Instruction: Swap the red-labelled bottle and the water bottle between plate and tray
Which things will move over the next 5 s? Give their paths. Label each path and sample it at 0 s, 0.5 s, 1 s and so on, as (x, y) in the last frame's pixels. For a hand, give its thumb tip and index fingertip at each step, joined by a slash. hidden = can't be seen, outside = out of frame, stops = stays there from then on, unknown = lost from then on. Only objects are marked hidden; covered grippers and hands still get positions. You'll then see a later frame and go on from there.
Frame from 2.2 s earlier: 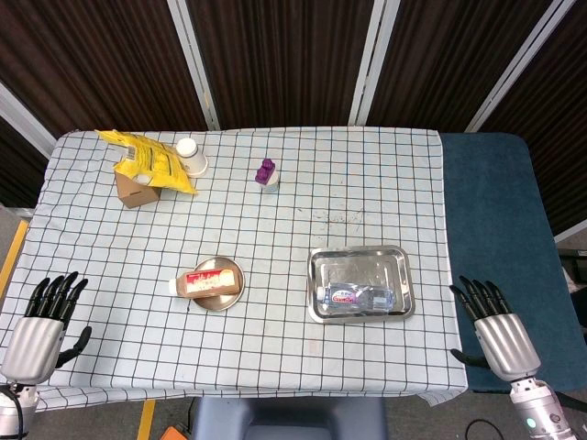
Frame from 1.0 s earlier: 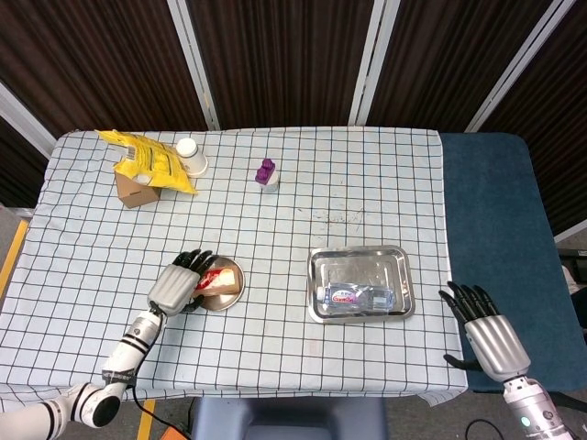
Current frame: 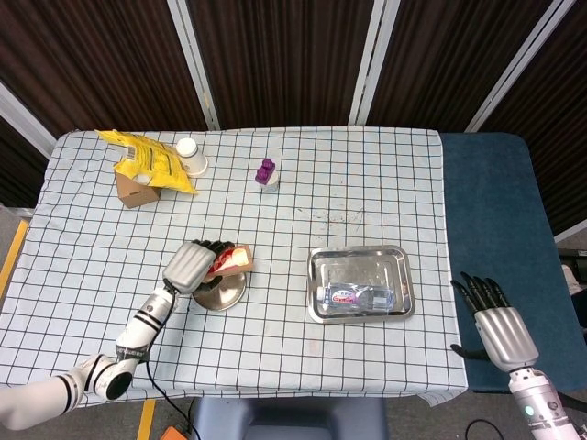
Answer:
red-labelled bottle: (218, 263) (238, 221) (256, 225) stops
clear water bottle: (356, 297) (356, 297) (356, 297) (356, 297) (356, 297) (359, 295) (349, 297) (289, 321) (270, 317) (268, 309) (268, 308)
left robot hand: (220, 278)/(233, 245) (241, 235)/(253, 204) (254, 240)/(269, 203) (196, 289)/(212, 249) (122, 320)/(127, 276) (104, 324)/(105, 278) (101, 320)/(101, 274) (98, 318)/(96, 272) (91, 321)/(87, 274) (90, 320)/(87, 274) (86, 314)/(82, 268)
right robot hand: (452, 346)/(452, 281) (465, 331)/(473, 268) (451, 339)/(454, 274) (400, 336)/(394, 274) (354, 325)/(344, 272) (349, 312)/(346, 273) (337, 312)/(335, 274) (280, 335)/(270, 298) (268, 350)/(243, 303) (290, 307)/(275, 252) (292, 261)/(285, 207)

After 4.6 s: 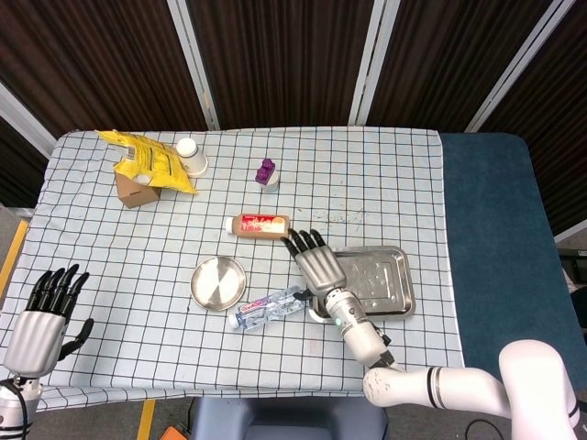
red-labelled bottle: (259, 226) (259, 226) (254, 232) (251, 229) (279, 224) (341, 256) (365, 281) stops
left robot hand: (91, 320)/(88, 274) (85, 313)/(81, 267) (69, 309)/(61, 262) (68, 309)/(60, 262) (87, 318)/(85, 271) (103, 323)/(105, 277) (108, 326)/(111, 280) (144, 335)/(153, 291) (243, 335)/(263, 294) (272, 324)/(291, 285) (271, 316)/(287, 280)
right robot hand: (295, 295)/(283, 239) (292, 252)/(285, 199) (263, 255)/(260, 213) (255, 248)/(256, 210) (286, 243)/(286, 205) (351, 275)/(347, 237) (378, 302)/(368, 254) (408, 312)/(405, 251) (443, 318)/(450, 254) (457, 316)/(468, 251) (455, 317)/(464, 252)

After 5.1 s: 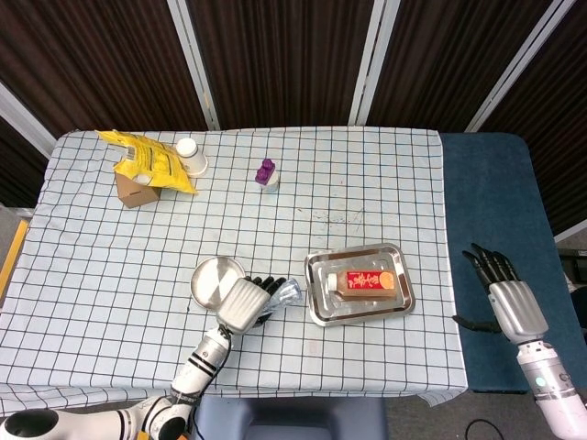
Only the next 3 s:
clear water bottle: (265, 303) (226, 285) (208, 275) (205, 278) stops
left robot hand: (270, 314)/(285, 280) (233, 298)/(247, 265) (214, 291)/(230, 255) (209, 289)/(227, 248) (128, 313)/(131, 269) (90, 331)/(89, 284) (89, 329)/(86, 283)
right robot hand: (454, 317)/(463, 253) (449, 322)/(456, 257) (446, 325)/(453, 260) (445, 327)/(450, 262) (448, 334)/(453, 269) (454, 342)/(460, 277) (454, 341)/(458, 276)

